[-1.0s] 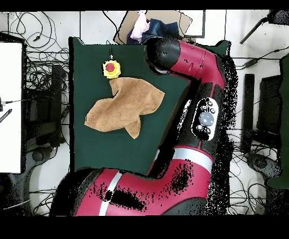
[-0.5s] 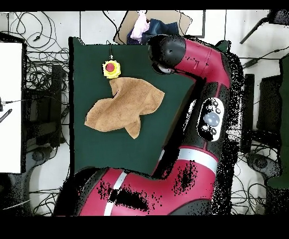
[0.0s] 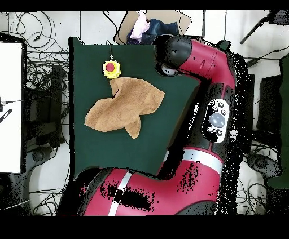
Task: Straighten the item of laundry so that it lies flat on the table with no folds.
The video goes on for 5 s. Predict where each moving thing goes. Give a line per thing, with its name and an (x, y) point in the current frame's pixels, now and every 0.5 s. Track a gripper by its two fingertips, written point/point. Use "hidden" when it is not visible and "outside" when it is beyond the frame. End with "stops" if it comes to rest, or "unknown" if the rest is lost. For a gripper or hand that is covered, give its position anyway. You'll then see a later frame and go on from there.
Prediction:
gripper: (169, 61)/(178, 65) (168, 65)/(177, 69) (166, 68)/(175, 72) (163, 71)/(171, 74) (156, 70)/(165, 73) (155, 71)/(163, 73) (157, 71)/(165, 74) (158, 68)/(166, 71) (159, 73)/(166, 76) (158, 78)/(165, 81) (157, 79)/(164, 82)

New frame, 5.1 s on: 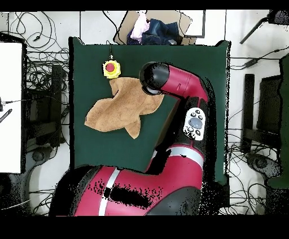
gripper: (155, 79)/(163, 82) (151, 79)/(159, 82) (149, 79)/(156, 82) (150, 78)/(157, 81) (149, 84)/(156, 87) stops

